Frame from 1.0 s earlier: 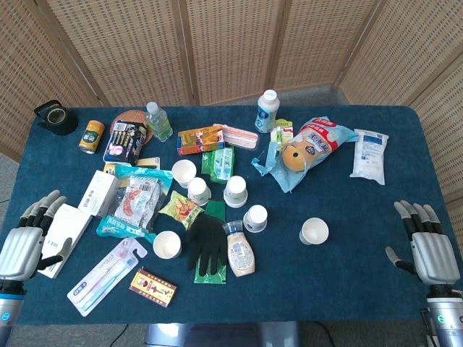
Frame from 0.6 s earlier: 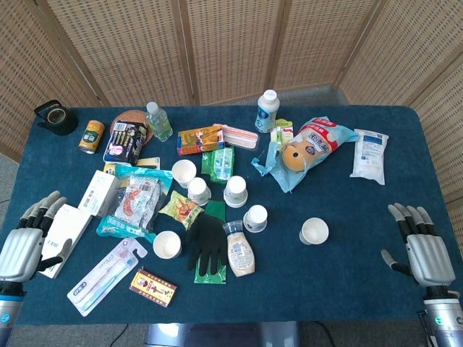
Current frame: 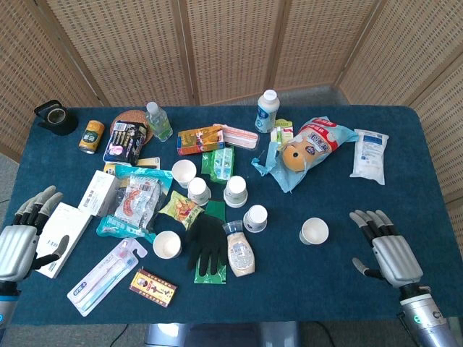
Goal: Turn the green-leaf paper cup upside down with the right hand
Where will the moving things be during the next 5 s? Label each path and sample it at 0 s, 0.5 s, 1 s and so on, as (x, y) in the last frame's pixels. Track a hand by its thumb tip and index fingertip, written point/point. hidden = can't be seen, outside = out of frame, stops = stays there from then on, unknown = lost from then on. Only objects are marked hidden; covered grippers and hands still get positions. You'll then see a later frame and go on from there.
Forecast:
green-leaf paper cup: (314, 231) (314, 231) (314, 231) (314, 231) (314, 232) (315, 235) (310, 234) (299, 227) (296, 221) (301, 221) (302, 221)
left hand: (67, 236)/(61, 194) (67, 231)/(61, 189) (66, 231)/(59, 189) (62, 232)/(54, 190) (59, 232)/(51, 190) (59, 231)/(51, 190) (61, 230)/(53, 189) (61, 230)/(54, 188) (61, 230)/(53, 188) (61, 229)/(53, 187) (64, 229)/(58, 187)
right hand: (354, 259)/(351, 214) (327, 261)/(316, 218) (311, 256)/(297, 215) (307, 252)/(293, 212) (306, 248)/(293, 212) (305, 245)/(293, 215) (300, 240)/(290, 212) (293, 229)/(288, 205) (292, 220)/(294, 199) (301, 224)/(298, 188) (311, 230)/(301, 192)

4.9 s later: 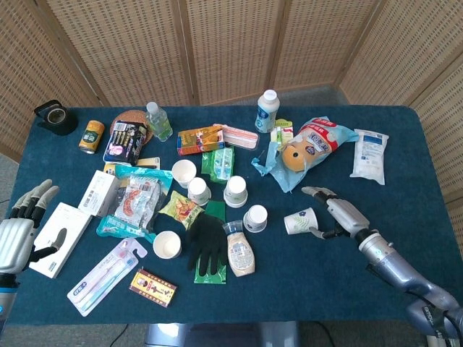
green-leaf paper cup: (302, 221) (302, 222) (302, 222) (302, 222) (302, 223) (300, 223) (294, 218) (295, 211) (299, 215) (307, 214) (308, 215)
left hand: (64, 229)/(58, 187) (64, 228)/(57, 187) (62, 229)/(55, 187) (60, 229)/(53, 188) (59, 229)/(52, 188) (58, 229)/(51, 188) (58, 230)/(50, 189) (56, 230)/(48, 188) (55, 231)/(47, 188) (54, 231)/(46, 189) (51, 233)/(41, 191)
right hand: (310, 228)/(302, 189) (313, 237)/(299, 201) (313, 240)/(297, 205) (308, 239)/(294, 207) (303, 238)/(292, 210) (298, 234)/(291, 210) (292, 227)/(288, 206) (293, 218)/(291, 196) (297, 223)/(294, 200) (309, 217)/(304, 189) (324, 203)/(322, 170)

